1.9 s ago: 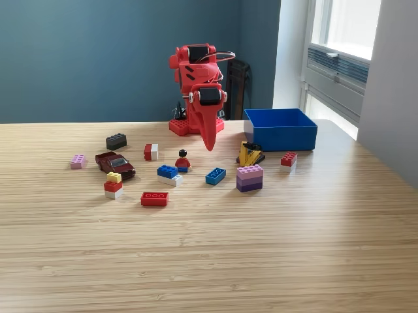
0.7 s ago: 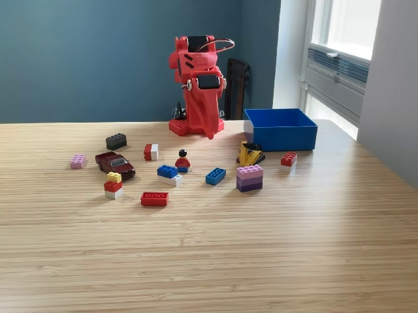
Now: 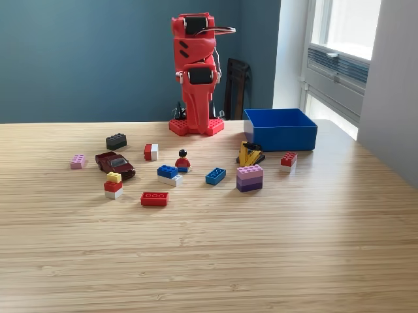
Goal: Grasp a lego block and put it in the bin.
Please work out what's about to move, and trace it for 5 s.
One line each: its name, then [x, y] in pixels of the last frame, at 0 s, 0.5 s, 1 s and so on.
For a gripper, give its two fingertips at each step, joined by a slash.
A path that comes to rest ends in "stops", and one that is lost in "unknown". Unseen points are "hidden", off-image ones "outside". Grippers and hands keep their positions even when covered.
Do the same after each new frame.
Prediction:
blue lego brick: [216, 176] [216, 176] [216, 176] [216, 176] [215, 176] [215, 176] [224, 165] [247, 138] [270, 111] hidden hidden
gripper: [202, 136]/[202, 134] [199, 142]/[198, 145] [206, 156]/[210, 165] [214, 167]/[220, 179] [217, 178]/[222, 190] [218, 180]/[220, 183] [213, 174]/[213, 177] [218, 140]/[219, 144] [274, 105]/[279, 107] [280, 101]/[286, 103] [281, 102]/[295, 107]

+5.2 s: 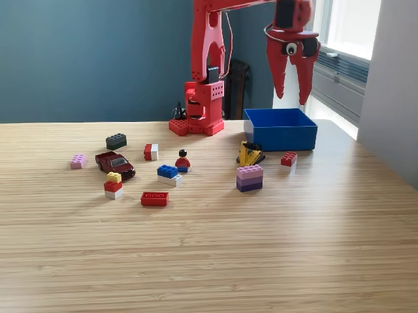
gripper: [283, 101]/[297, 106] [226, 116]/[228, 120] [215, 127]/[215, 132] [212, 128]/[212, 133] [212, 128]/[212, 134] [211, 131]/[212, 137] [198, 139]/[197, 145] [205, 143]/[209, 152] [231, 144]/[247, 156] [247, 140]/[267, 153] [247, 140]/[267, 153]

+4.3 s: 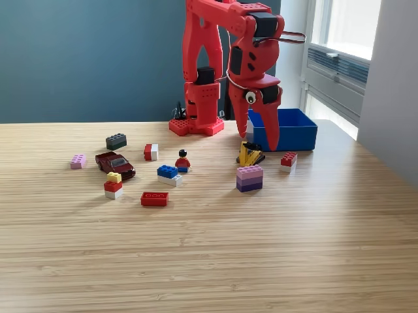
yellow and black toy vehicle: [250, 155] [250, 155] [250, 155] [250, 155] [249, 154] [247, 151] [259, 125] [278, 107] [282, 107] [277, 116] [272, 125]
gripper: [246, 141]/[266, 152] [247, 140]/[267, 153] [246, 143]/[265, 156] [244, 151]/[260, 165] [245, 158]/[253, 164] [247, 157]/[253, 162] [258, 126]/[265, 130] [280, 109]/[288, 112] [280, 104]/[288, 107] [279, 104]/[297, 111] [274, 114]/[288, 120]

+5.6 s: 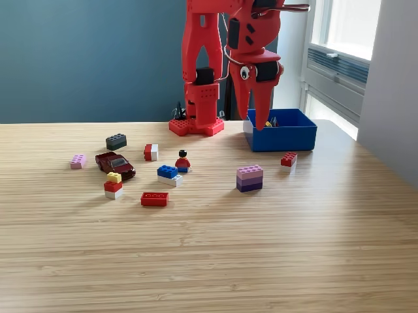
gripper: [246, 122]/[256, 130] [246, 122]/[256, 130] [250, 121]/[262, 127] [248, 124]/[259, 131] [205, 144]/[206, 152] [179, 159]/[171, 165] [177, 166]/[169, 172] [173, 170]/[164, 176] [172, 170]/[163, 176] [173, 176]/[164, 183] [171, 179]/[167, 182]

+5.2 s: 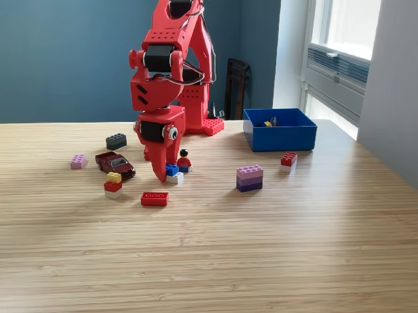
blue and white lego stack: [170, 173] [165, 150] [244, 123] hidden hidden hidden hidden hidden hidden hidden hidden
gripper: [170, 179]/[167, 182] [165, 159]/[162, 161] [238, 130]/[240, 131] [272, 111]/[276, 113] [276, 103]/[286, 105] [274, 107]/[283, 109] [240, 117]/[244, 119] [226, 124]/[229, 126] [224, 128]/[228, 130] [208, 136]/[211, 139] [168, 146]/[157, 152]

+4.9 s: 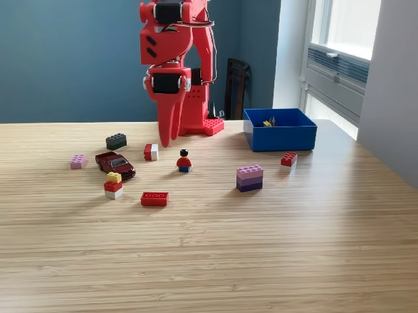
dark red toy pickup truck: [115, 166] [115, 166] [115, 166] [115, 166] [116, 166] [118, 165] [123, 143] [181, 124] [278, 95] [273, 99] [267, 103]
gripper: [174, 143]/[167, 149] [152, 154]/[130, 159] [135, 154]/[111, 157] [127, 163]/[103, 167] [129, 173]/[109, 178] [128, 173]/[115, 176] [132, 151]/[119, 155] [185, 130]/[178, 136] [274, 100]/[283, 103] [271, 101]/[282, 105] [262, 104]/[272, 108]

